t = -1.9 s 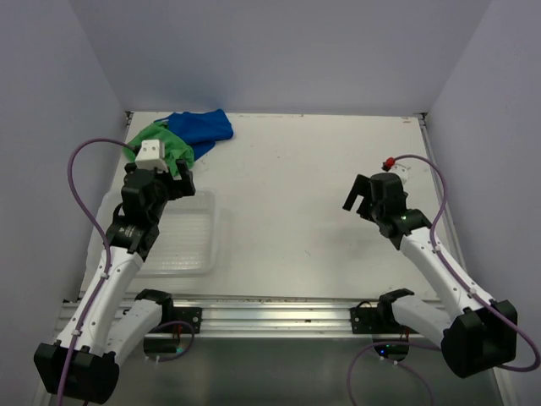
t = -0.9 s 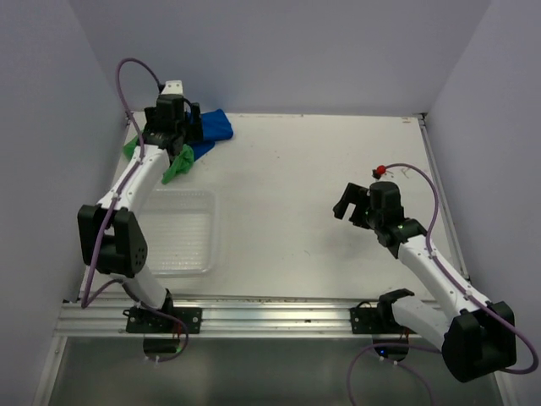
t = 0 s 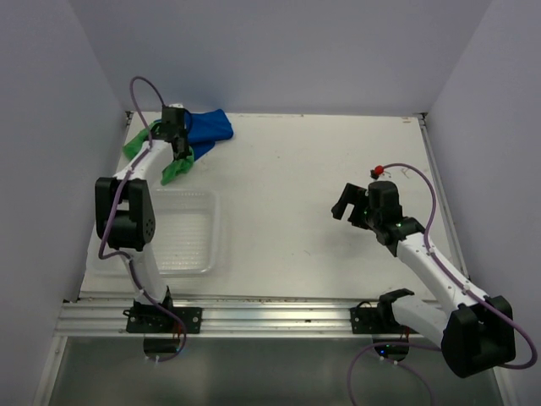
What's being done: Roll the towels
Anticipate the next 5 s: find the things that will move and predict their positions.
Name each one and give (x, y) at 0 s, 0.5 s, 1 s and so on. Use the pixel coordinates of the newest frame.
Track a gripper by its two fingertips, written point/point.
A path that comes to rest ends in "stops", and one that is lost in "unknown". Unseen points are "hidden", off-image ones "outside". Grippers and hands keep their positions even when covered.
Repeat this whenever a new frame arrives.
green towel: (161, 152) (186, 114) (284, 195) (300, 210) stops
clear plastic basket: (155, 233) (155, 233) (155, 233) (155, 233) (155, 233) (146, 232) (141, 232) stops
robot's left gripper: (179, 154)/(179, 154) (185, 65)/(185, 65) (282, 142)/(302, 150) (278, 189)/(300, 200) (251, 231)/(272, 237) (230, 230)/(255, 233) (227, 230)/(250, 233) (232, 229)/(252, 228) (228, 223)/(246, 222) stops
robot's right gripper: (333, 209)/(359, 217) (335, 210)/(361, 218) (357, 195)/(384, 209) (362, 200)/(380, 210) (340, 217)/(354, 223) (334, 219)/(349, 224) (330, 225)/(342, 227) (331, 229)/(341, 231) (324, 237)/(333, 237) (317, 247)/(325, 246) (314, 246)/(320, 246)

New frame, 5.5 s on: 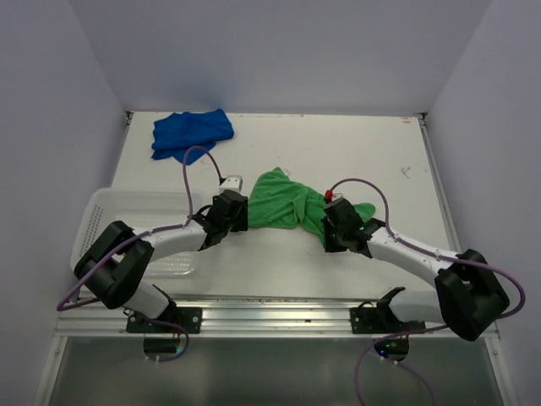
green towel: (300, 210) (299, 208) (299, 206) (298, 206) (298, 206) (299, 206) (300, 206) (313, 204) (314, 182) (317, 168) (316, 180)
robot's left gripper: (230, 217)/(245, 218) (234, 218)/(248, 222) (238, 218)/(252, 225) (235, 221)/(249, 230) (235, 222)/(247, 231) (239, 219)/(246, 225) (245, 221)/(245, 221) (229, 189)/(229, 189) (214, 164)/(214, 164) (209, 139)/(209, 139) (202, 156)/(202, 156)
robot's right gripper: (326, 246)/(326, 246) (344, 236)/(344, 236) (358, 228)/(358, 228) (359, 227)/(359, 227) (359, 227)/(359, 227) (359, 226)/(359, 226) (359, 227)/(359, 227) (375, 189)/(375, 190) (409, 158)/(410, 158) (429, 141)/(429, 141) (429, 167)/(429, 167)

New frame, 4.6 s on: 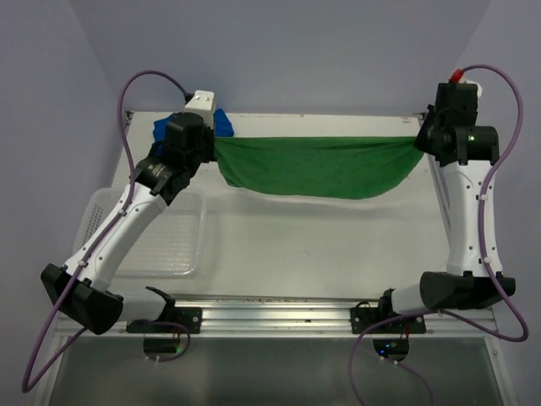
green towel: (317, 166) (316, 182) (314, 197) (313, 210) (313, 193) (314, 175) (313, 176) (314, 195) (317, 181) (315, 187) (314, 189)
robot's left gripper: (209, 140)/(209, 140) (200, 158)/(200, 158) (204, 179)/(204, 179) (224, 174)/(224, 174) (229, 156)/(229, 156) (220, 142)/(220, 142) (202, 158)/(202, 158) (214, 148)/(214, 148) (235, 138)/(235, 138) (233, 151)/(233, 151) (233, 160)/(233, 160)
robot's right gripper: (428, 144)/(428, 144) (430, 171)/(430, 171) (427, 192)/(427, 192) (408, 182)/(408, 182) (405, 172)/(405, 172) (415, 155)/(416, 155) (426, 174)/(426, 174) (422, 171)/(423, 171) (409, 173)/(409, 174) (405, 182)/(405, 182) (402, 198)/(402, 198)

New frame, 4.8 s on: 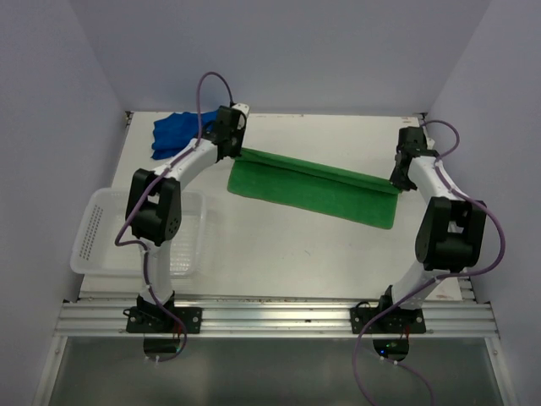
green towel: (314, 188) (313, 190) (311, 191) (309, 193) (307, 193) (307, 193) (307, 193) (308, 193) (313, 194) (328, 199) (331, 200)
robot's left gripper: (233, 150)/(233, 150) (231, 170)/(231, 170) (230, 170)/(230, 170) (229, 174)/(229, 174) (223, 176)/(229, 177) (218, 174)/(230, 177) (212, 152)/(240, 157) (185, 166)/(215, 164) (178, 173)/(208, 170) stops
robot's right gripper: (404, 189)/(404, 189) (400, 206)/(400, 206) (396, 214)/(397, 214) (393, 221)/(395, 221) (394, 218)/(405, 221) (389, 214)/(400, 218) (387, 210)/(396, 218) (385, 213)/(391, 218) (396, 216)/(396, 216) (417, 198)/(417, 198) (411, 197)/(411, 197)

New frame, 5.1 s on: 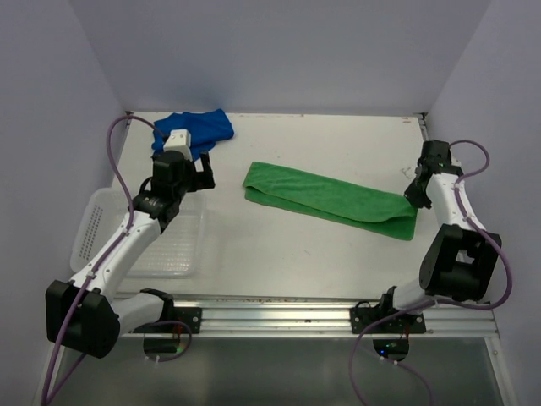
green towel: (330, 200) (330, 200) (330, 200) (330, 200) (330, 200) (334, 200) (327, 197) (315, 192) (303, 188) (297, 188) (296, 188)
robot's left gripper: (181, 174)/(211, 172) (189, 177)/(218, 176) (190, 178)/(219, 177) (192, 178)/(220, 178) (192, 179)/(220, 179) (188, 180)/(217, 179) (189, 179)/(218, 178) (191, 178)/(220, 178) (194, 178)/(222, 178) stops
robot's right gripper: (415, 205)/(415, 205) (410, 216)/(419, 222) (407, 220)/(416, 229) (410, 221)/(413, 223) (412, 222)/(413, 223) (419, 218)/(420, 219) (404, 197)/(405, 197) (356, 162)/(357, 162) (307, 149)/(308, 150) (285, 158)/(286, 158) (273, 160)/(274, 160)

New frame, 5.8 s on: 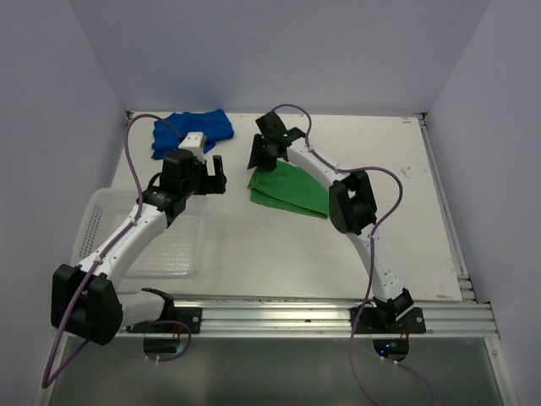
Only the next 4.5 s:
green towel: (294, 188) (294, 188) (294, 188) (294, 188) (294, 188) (293, 191) (293, 206) (293, 217) (293, 222) (293, 226)
robot's left gripper: (197, 178)/(225, 179) (197, 178)/(225, 179) (223, 176)/(250, 180) (243, 173)/(269, 177) (243, 186)/(262, 189) (245, 192)/(259, 193) (246, 211)/(261, 212) (249, 239)/(265, 240) (232, 242)/(255, 243) (274, 194)/(302, 199)
robot's right gripper: (250, 168)/(257, 170) (298, 158)/(307, 163) (325, 203)/(334, 209) (324, 202)/(332, 208) (323, 206)/(330, 212) (324, 209)/(329, 213) (326, 217)/(326, 217) (336, 234)/(336, 234) (331, 240)/(340, 241) (335, 247)/(344, 251)

